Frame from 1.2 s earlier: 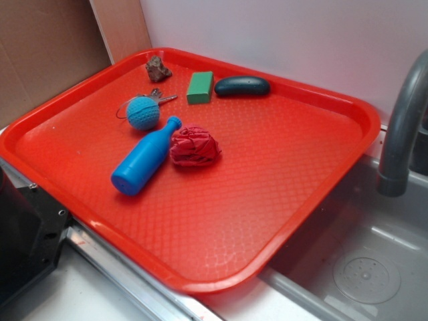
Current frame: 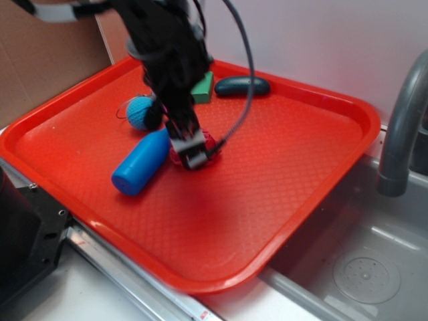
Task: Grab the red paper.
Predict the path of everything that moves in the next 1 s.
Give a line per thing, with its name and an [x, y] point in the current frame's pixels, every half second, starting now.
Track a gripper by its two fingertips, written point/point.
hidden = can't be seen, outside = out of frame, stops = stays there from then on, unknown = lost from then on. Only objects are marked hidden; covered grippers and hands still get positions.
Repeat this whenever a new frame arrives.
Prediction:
crumpled red paper: [195, 146] [199, 134] [181, 70]
black robot gripper: [197, 165]/[152, 125] [210, 167]/[183, 135] [187, 94]/[168, 73]

